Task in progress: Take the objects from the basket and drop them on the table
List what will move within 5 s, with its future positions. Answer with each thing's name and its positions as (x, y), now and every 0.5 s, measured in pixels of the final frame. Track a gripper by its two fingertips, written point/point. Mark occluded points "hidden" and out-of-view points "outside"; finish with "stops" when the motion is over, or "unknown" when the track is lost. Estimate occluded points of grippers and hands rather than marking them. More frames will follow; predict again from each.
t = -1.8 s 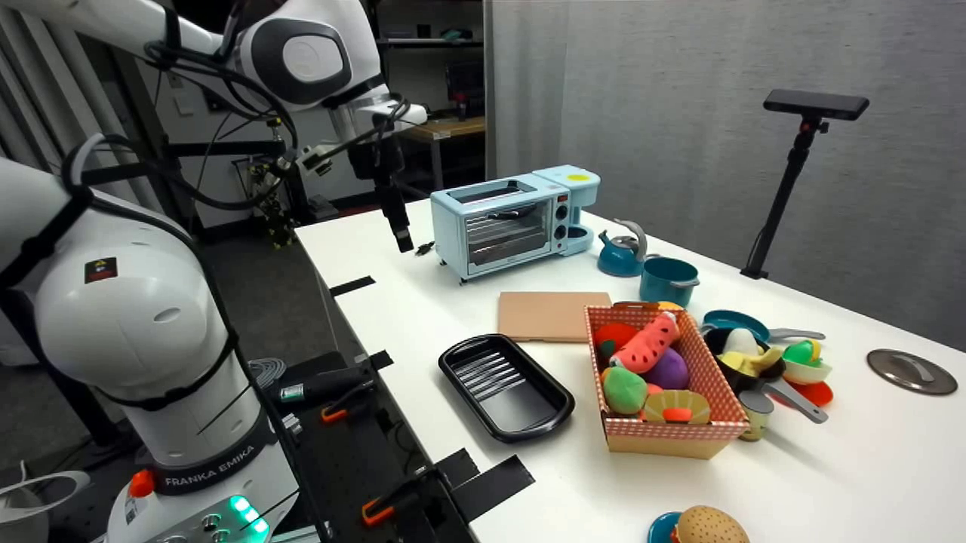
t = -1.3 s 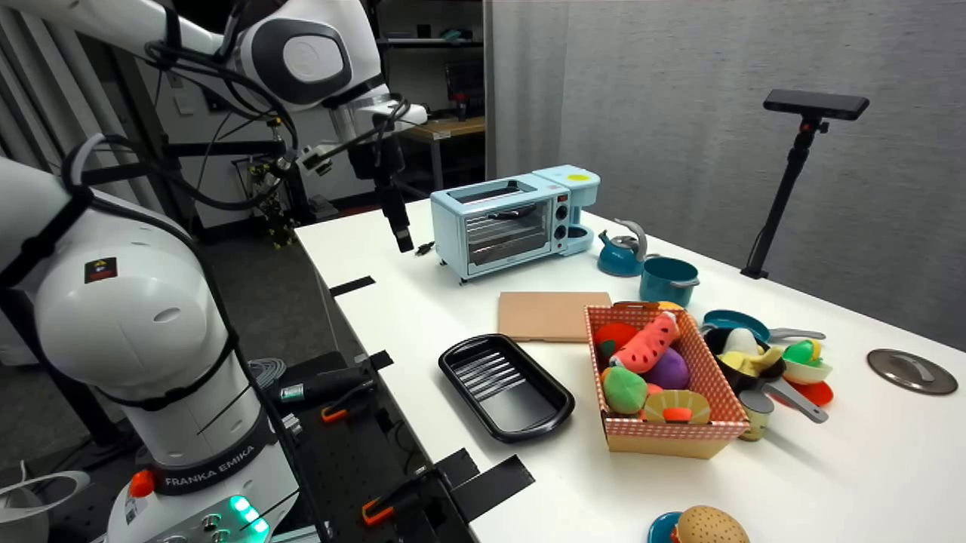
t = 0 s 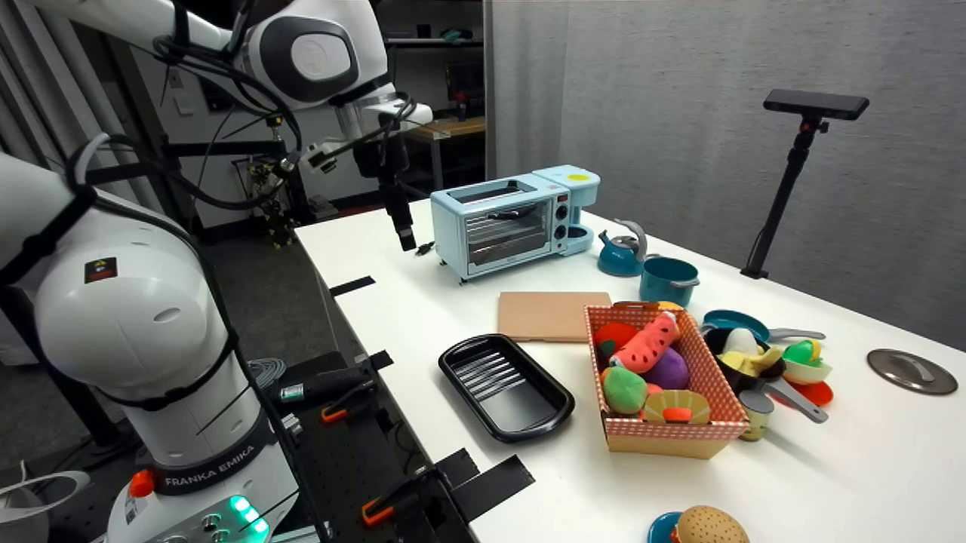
gripper: (411, 246)/(403, 231) (414, 246)/(406, 230) (436, 246)/(431, 228) (474, 253)/(472, 229) (515, 272)/(519, 240) (549, 282)/(552, 247) (581, 286)/(584, 252) (596, 302)/(599, 268) (607, 314)/(610, 280) (635, 322)/(636, 287) (632, 340)/(631, 307)

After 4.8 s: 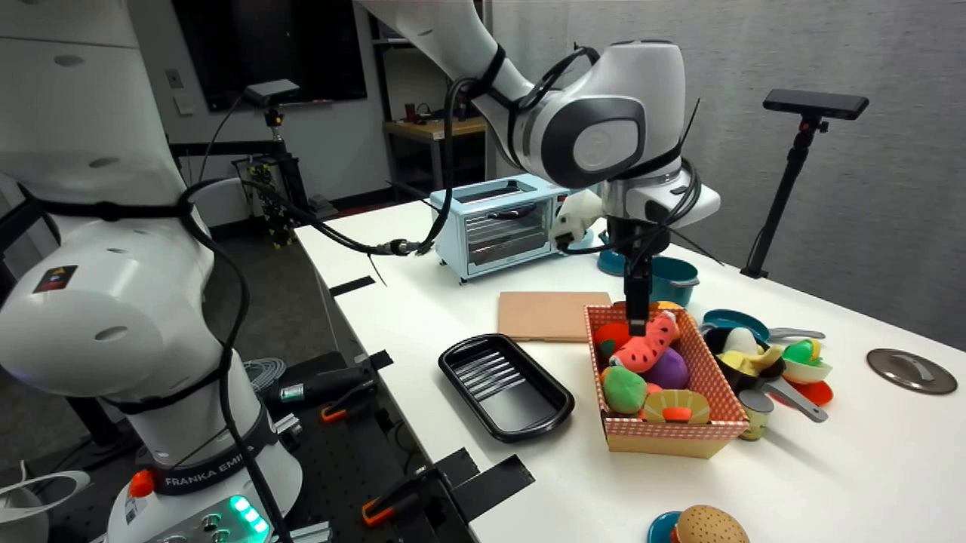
plush watermelon slice: (646, 344) (646, 344) (646, 344) (646, 344) (646, 344) (647, 346) (648, 351) (648, 336) (672, 267) (684, 205) (685, 190)
purple plush fruit: (666, 370) (666, 370) (666, 370) (666, 370) (666, 370) (666, 370) (669, 374) (669, 362) (696, 294) (711, 234) (710, 217)
gripper: (638, 333)/(638, 299) (630, 344)/(628, 312) (648, 343)/(645, 311) (648, 352)/(646, 320) (642, 352)/(641, 320) (646, 364)/(645, 332) (655, 380)/(654, 355) (656, 359)/(655, 350) (683, 289)/(682, 284) (702, 226)/(700, 220) (703, 211)/(701, 207)

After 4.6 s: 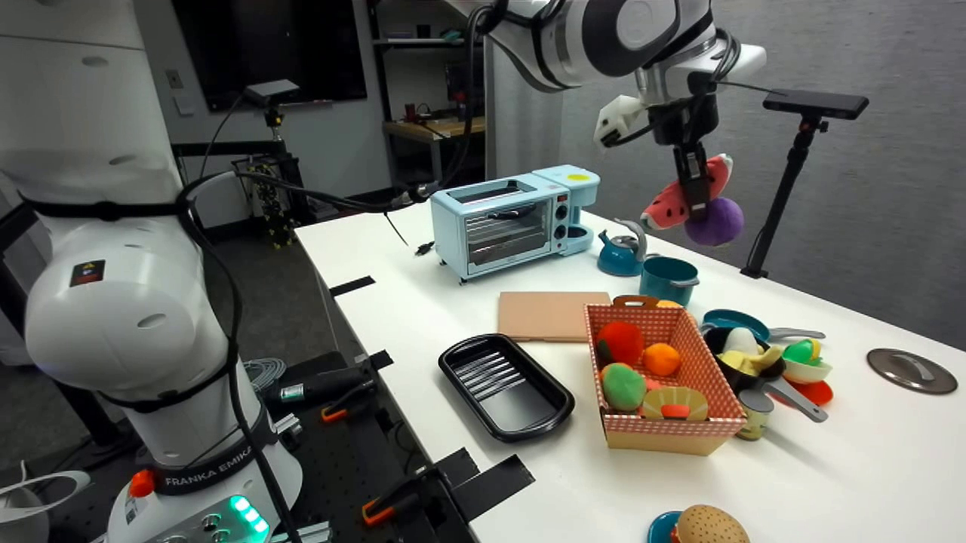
plush watermelon slice: (687, 193) (684, 189) (681, 186) (684, 194) (706, 250) (729, 302) (753, 309) (777, 316) stops
purple plush fruit: (714, 222) (709, 216) (703, 211) (695, 214) (678, 252) (663, 288) stops
gripper: (701, 220)/(699, 215) (707, 210)/(705, 206) (707, 209)/(704, 205) (687, 205)/(685, 202) (687, 203)/(681, 195) (682, 243)/(675, 222) (632, 274)/(634, 248) stops

